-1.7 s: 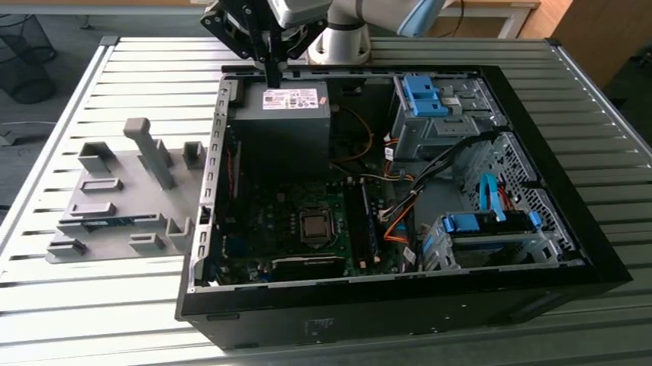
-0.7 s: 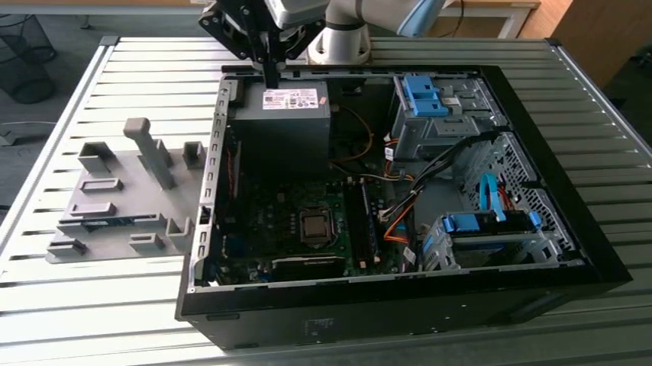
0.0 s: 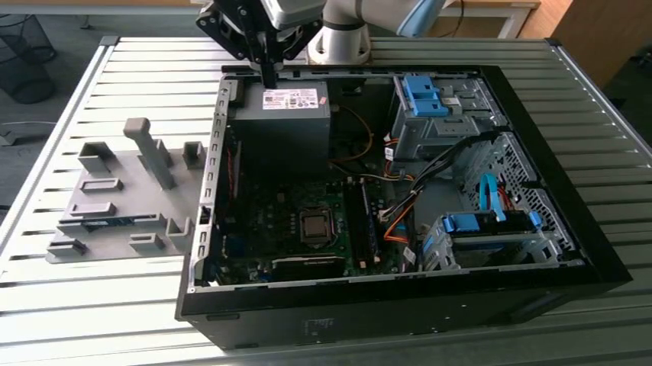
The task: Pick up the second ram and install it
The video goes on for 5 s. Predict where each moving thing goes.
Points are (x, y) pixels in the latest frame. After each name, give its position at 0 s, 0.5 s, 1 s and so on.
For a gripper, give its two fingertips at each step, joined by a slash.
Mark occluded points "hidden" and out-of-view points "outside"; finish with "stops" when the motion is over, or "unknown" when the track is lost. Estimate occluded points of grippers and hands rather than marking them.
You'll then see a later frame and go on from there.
gripper: (273, 91)/(272, 91) (269, 91)/(268, 91) (263, 91)/(262, 91) (257, 92)/(256, 92) (251, 92)/(250, 92) (245, 92)/(245, 92) (240, 92)/(240, 92) (233, 92)/(232, 92) (227, 93)/(227, 93) (222, 93)/(221, 93) (216, 93)/(216, 93)

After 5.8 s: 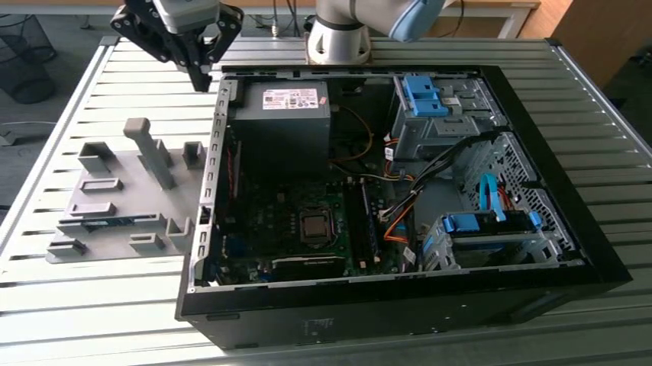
gripper: (205, 93)/(205, 93) (196, 94)/(195, 94) (185, 95)/(185, 95) (172, 100)/(172, 100) (159, 107)/(158, 107) (151, 115)/(151, 115) (145, 122)/(145, 122) (128, 124)/(128, 124) (109, 125)/(108, 125) (95, 128)/(94, 128) (78, 131)/(78, 131)

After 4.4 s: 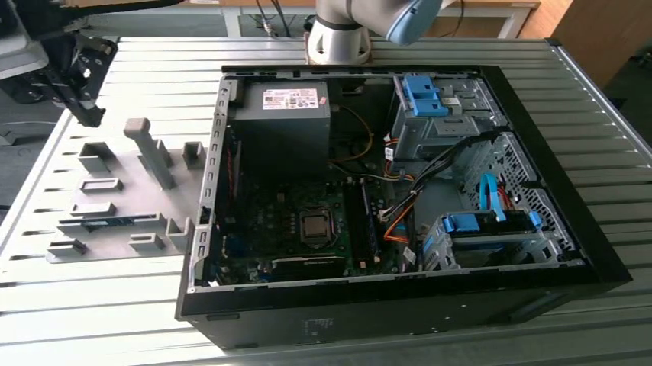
gripper: (98, 128)/(97, 128) (81, 131)/(81, 131) (68, 134)/(67, 134) stops

